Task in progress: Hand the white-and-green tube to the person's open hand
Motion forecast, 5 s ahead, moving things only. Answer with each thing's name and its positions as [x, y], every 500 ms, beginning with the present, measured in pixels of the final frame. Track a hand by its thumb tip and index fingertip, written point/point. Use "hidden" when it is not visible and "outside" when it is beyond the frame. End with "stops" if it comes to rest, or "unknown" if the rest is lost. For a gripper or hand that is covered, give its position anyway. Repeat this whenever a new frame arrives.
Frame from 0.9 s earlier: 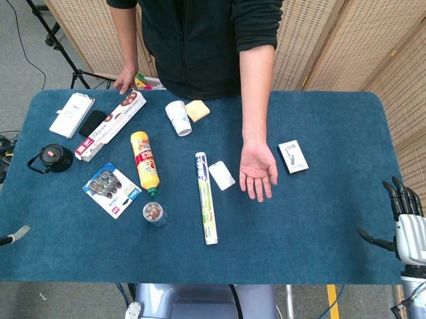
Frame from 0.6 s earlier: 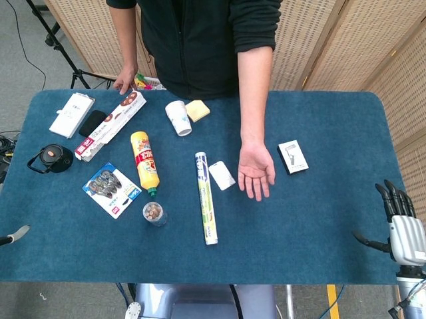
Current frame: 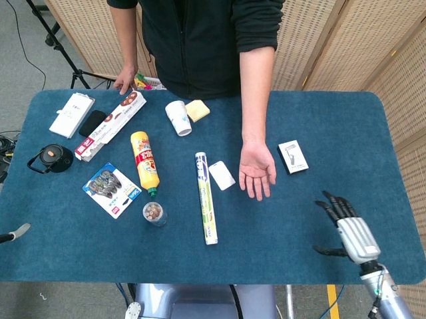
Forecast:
white-and-green tube: [206, 198] [206, 198] [206, 198] [206, 198] [206, 198] [214, 192] [218, 190] [218, 192] [217, 195] [217, 196] [222, 193]
right robot hand: [314, 248]/[316, 202] [272, 264]/[260, 225] [246, 255]/[226, 240] [222, 253]/[199, 237] [217, 248]/[197, 242] [231, 229]/[225, 219] [256, 216]/[250, 209] [267, 221]/[260, 196] [255, 215]/[257, 189] [245, 206]/[248, 188] [251, 202]/[255, 189]
left robot hand: [30, 225]/[1, 176] [31, 223]/[9, 173] [32, 223]/[10, 172] [33, 222]/[13, 171] [32, 221]/[12, 171] [34, 222]/[14, 171] [36, 222]/[17, 172] [35, 222]/[16, 172] [34, 222]/[14, 171] stops

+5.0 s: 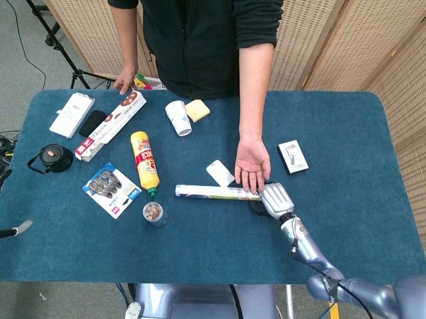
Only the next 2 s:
white-and-green tube: [222, 193] [260, 209] [290, 215] [278, 173] [262, 170]
right robot hand: [251, 202]/[255, 189] [293, 214]/[283, 199] [329, 217]/[316, 201] [317, 181]/[309, 164] [301, 180]/[294, 160]
human hand on the right: [268, 178]/[262, 190] [268, 178]/[262, 190] [268, 179]/[262, 191] [270, 178]/[264, 191] [273, 172]/[266, 183]

